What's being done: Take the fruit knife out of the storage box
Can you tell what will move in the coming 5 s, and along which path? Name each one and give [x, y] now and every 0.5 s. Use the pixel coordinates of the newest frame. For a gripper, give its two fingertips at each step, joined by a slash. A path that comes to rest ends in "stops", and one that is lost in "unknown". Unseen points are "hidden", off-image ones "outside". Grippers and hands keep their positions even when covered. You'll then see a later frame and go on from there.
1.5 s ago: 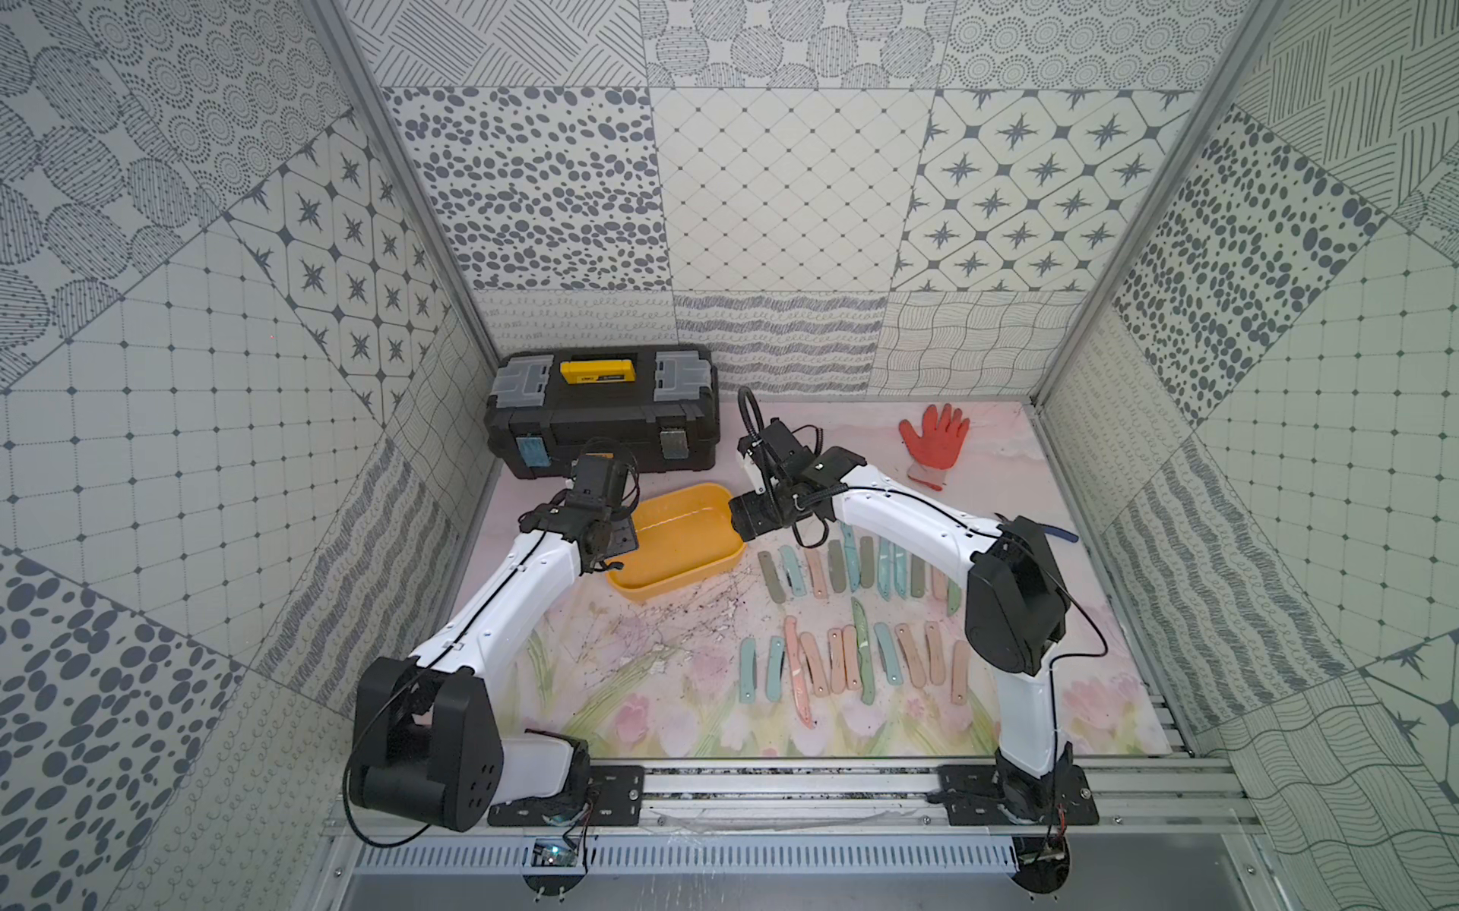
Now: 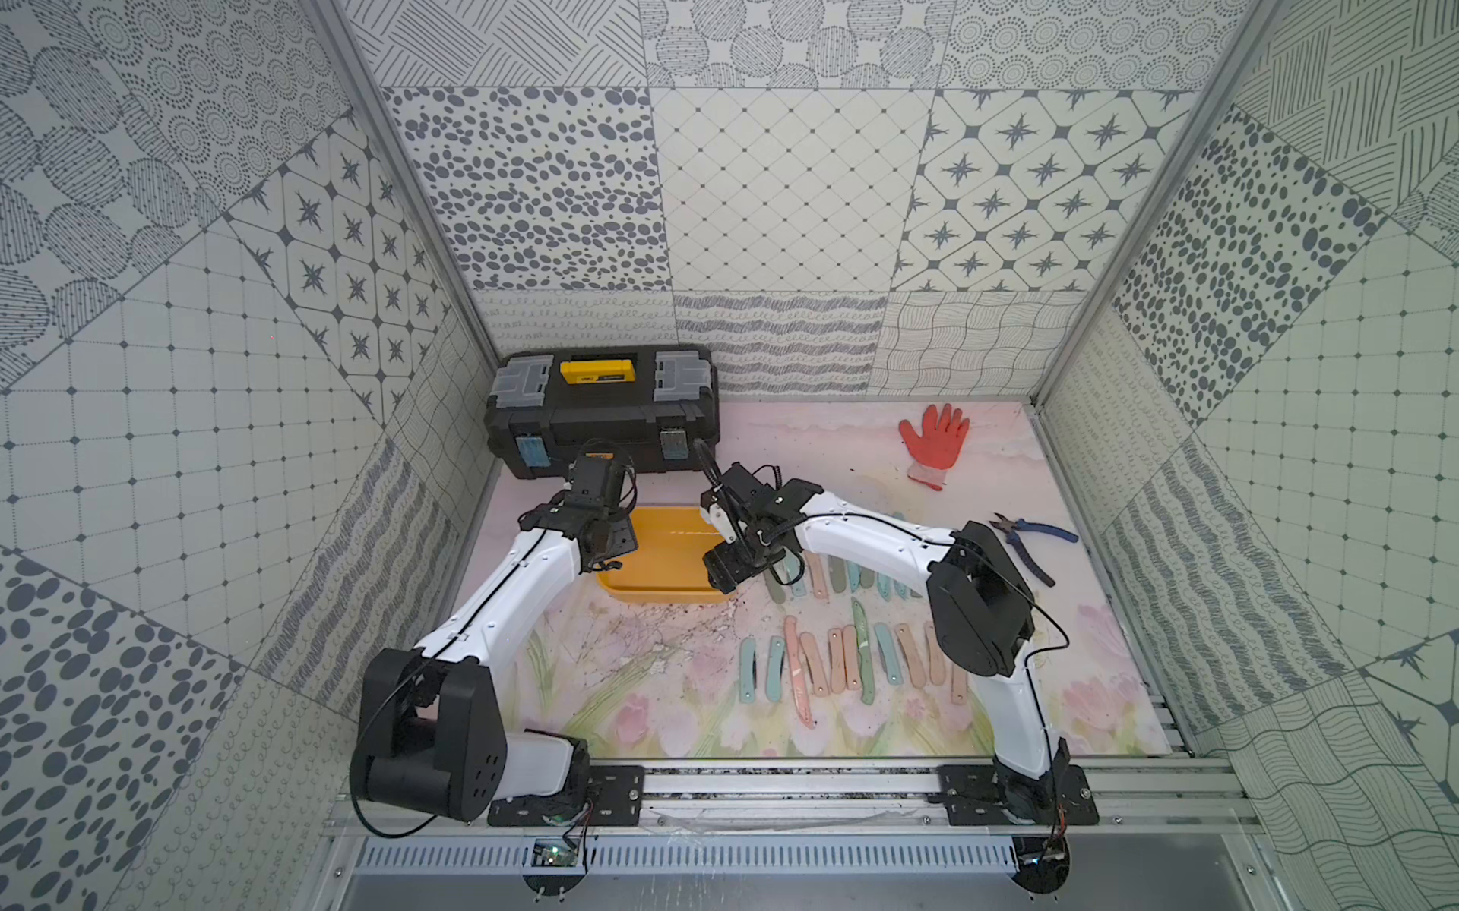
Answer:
robot's left gripper: [581, 544]/[619, 531] [574, 540]/[617, 525] [532, 535]/[591, 509] [528, 536]/[586, 514] [536, 539]/[595, 524] [542, 541]/[601, 530] [549, 546]/[607, 537] [553, 542]/[611, 534] [553, 541]/[611, 534] [567, 531]/[624, 530] [570, 531]/[627, 531]
robot's right gripper: [711, 584]/[745, 563] [706, 560]/[747, 535] [805, 477]/[857, 464] [916, 469]/[975, 466] [937, 509]/[995, 511] [938, 526]/[994, 530] [935, 512]/[989, 516] stops

